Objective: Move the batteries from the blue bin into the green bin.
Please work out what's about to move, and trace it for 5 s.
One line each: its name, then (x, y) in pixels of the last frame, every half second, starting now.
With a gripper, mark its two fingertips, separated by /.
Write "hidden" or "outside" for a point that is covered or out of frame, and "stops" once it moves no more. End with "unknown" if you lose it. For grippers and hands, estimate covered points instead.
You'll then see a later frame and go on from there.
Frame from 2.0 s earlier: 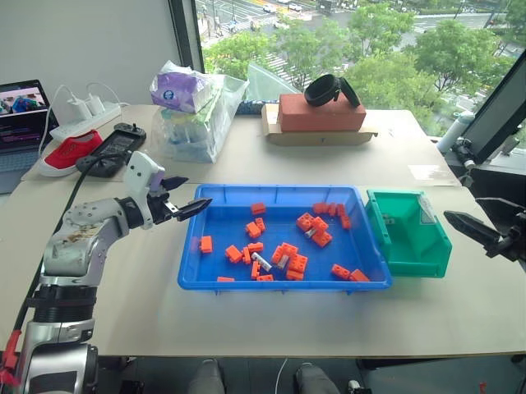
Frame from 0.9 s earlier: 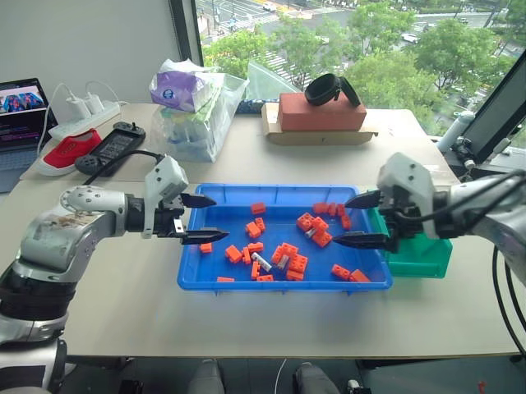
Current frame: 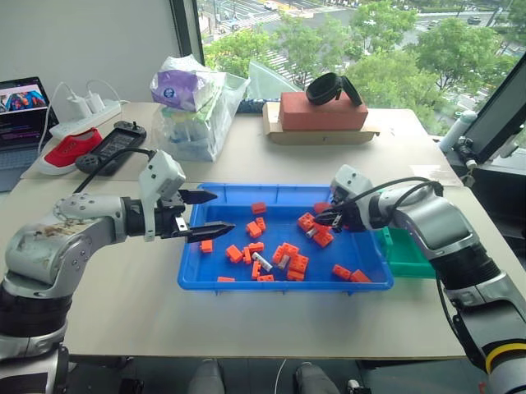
orange toy brick: (321, 225) (322, 225) (322, 226) (336, 210) (348, 222) (348, 222) (348, 222) hidden hidden hidden hidden
orange toy brick: (307, 222) (307, 222) (307, 222) (307, 222) (311, 222) (311, 222) (311, 222) (312, 221) (320, 216) stops
left gripper: (236, 226)/(219, 196) (237, 228)/(219, 198) (237, 229)/(220, 200) (243, 220)/(225, 190) (247, 218)/(229, 189) (242, 227)/(226, 196) (240, 233)/(223, 204) (243, 221)/(224, 192) (244, 222)/(225, 193) (244, 229)/(225, 199) (244, 231)/(225, 201)
right gripper: (313, 219)/(321, 213) (314, 224)/(322, 217) (315, 229)/(324, 220) (328, 214)/(338, 205) (336, 220)/(351, 204) (324, 224)/(334, 195) (311, 227)/(327, 203) (301, 235)/(320, 216) (305, 230)/(326, 213) (308, 231)/(330, 213) (306, 239)/(328, 221)

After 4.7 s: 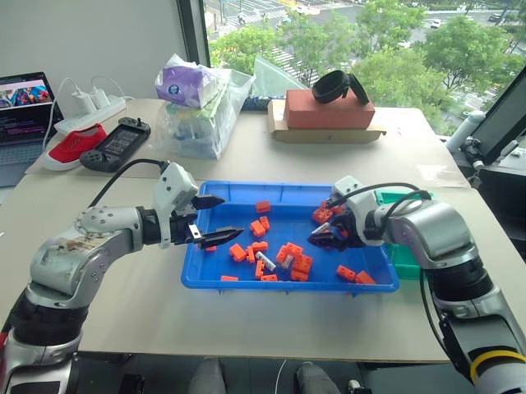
grey battery: (320, 230) (320, 230) (321, 229) (370, 215) (428, 210) (405, 236) (398, 245) hidden hidden hidden (398, 245)
orange toy brick: (293, 250) (293, 250) (293, 250) (293, 250) (293, 250) (293, 250) (293, 250) (293, 250) (294, 249) (299, 241) (317, 217)
left gripper: (244, 230)/(225, 200) (244, 231)/(225, 202) (244, 232)/(225, 203) (253, 223)/(234, 193) (266, 211)/(248, 181) (266, 214)/(248, 184) (253, 226)/(237, 195) (234, 245)/(223, 211) (221, 262)/(214, 225) (223, 262)/(217, 224) (229, 258)/(223, 219)
right gripper: (307, 239)/(328, 221) (306, 239)/(327, 221) (307, 237)/(326, 222) (356, 221)/(371, 211) (413, 216)/(430, 206) (396, 228)/(421, 209) (347, 227)/(365, 198) (300, 240)/(311, 210) (280, 254)/(290, 231) (292, 244)/(300, 234) (310, 216)/(325, 199)

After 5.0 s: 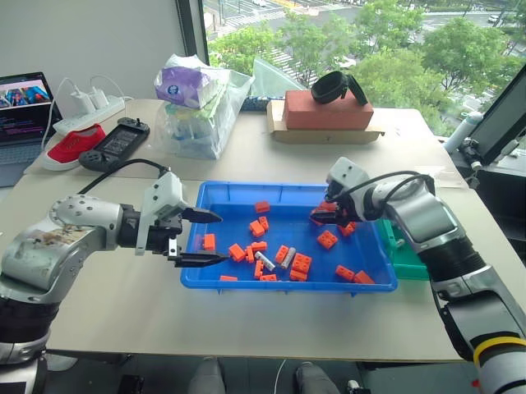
grey battery: (288, 258) (288, 258) (288, 258) (288, 258) (288, 257) (335, 232) (399, 203) (404, 221) (395, 231) hidden hidden
left gripper: (229, 258)/(223, 219) (233, 261)/(225, 223) (236, 263)/(228, 227) (237, 265)/(230, 229) (239, 265)/(230, 230) (249, 260)/(241, 223) (262, 253)/(257, 214) (262, 250)/(256, 211) (239, 241)/(230, 207) (216, 239)/(203, 207) (209, 242)/(196, 210)
right gripper: (310, 216)/(325, 199) (295, 239)/(309, 218) (280, 262)/(293, 236) (278, 273)/(293, 247) (278, 270)/(291, 250) (324, 240)/(336, 227) (385, 209)/(400, 199) (393, 220)/(414, 210) (346, 208)/(370, 190) (285, 237)/(299, 212) (262, 261)/(273, 237)

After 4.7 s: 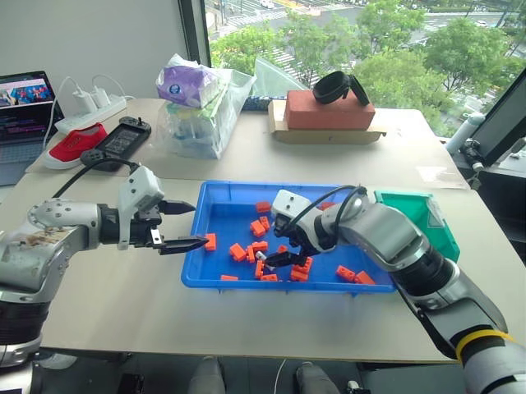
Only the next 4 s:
grey battery: hidden hidden hidden hidden (399, 245) hidden (401, 245) (402, 243) (413, 246)
white battery: (265, 262) (265, 262) (265, 262) (265, 261) (264, 260) (303, 238) (424, 193) (417, 234) (424, 243)
left gripper: (210, 240)/(196, 209) (209, 243)/(196, 210) (208, 245)/(196, 212) (208, 245)/(196, 213) (209, 245)/(196, 213) (219, 237)/(207, 204) (248, 229)/(238, 194) (257, 225)/(247, 189) (245, 202)/(228, 168)
right gripper: (263, 262)/(275, 234) (262, 261)/(272, 238) (261, 260)/(270, 243) (262, 262)/(268, 251) (261, 264)/(267, 253) (299, 241)/(308, 232) (418, 195)/(430, 187) (411, 218)/(430, 210) (409, 168)/(441, 150)

